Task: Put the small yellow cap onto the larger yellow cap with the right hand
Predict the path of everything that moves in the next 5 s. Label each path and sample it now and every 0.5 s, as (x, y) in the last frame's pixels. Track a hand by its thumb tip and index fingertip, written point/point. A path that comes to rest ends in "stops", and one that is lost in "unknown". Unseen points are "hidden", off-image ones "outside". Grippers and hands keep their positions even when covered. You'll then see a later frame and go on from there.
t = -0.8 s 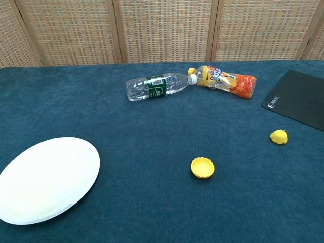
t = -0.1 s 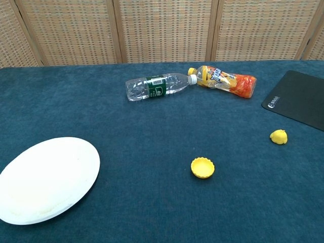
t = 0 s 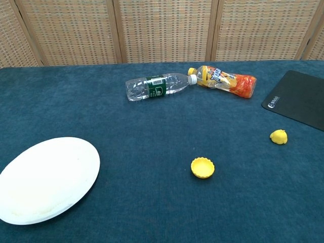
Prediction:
small yellow dome-shaped cap: (279, 137) (279, 137) (279, 137) (279, 137) (279, 137) (279, 137) (279, 137) (281, 139) (285, 140) (288, 140) (287, 129)
right robot hand: outside outside (323, 108)/(316, 81) (293, 117)/(282, 92) (285, 132)/(273, 109) (287, 144)/(275, 123) (284, 147)/(275, 129) (281, 149)/(274, 133) (284, 149)/(278, 135) (290, 146)/(285, 134) (288, 135)/(282, 122)

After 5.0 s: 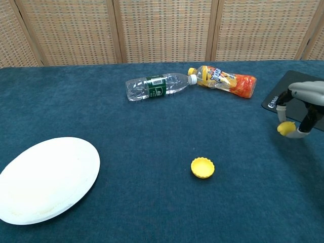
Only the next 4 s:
small yellow dome-shaped cap: (287, 129) (261, 121) (234, 138) (216, 153) (213, 161) (210, 160) (204, 166) stops
right robot hand: (288, 135)/(282, 122) (263, 130)/(256, 114) (236, 148)/(229, 130) (218, 163)/(212, 144) (214, 170)/(208, 153) (212, 169)/(207, 152) (208, 171)/(199, 147) (238, 151)/(224, 108) (269, 131)/(251, 69)

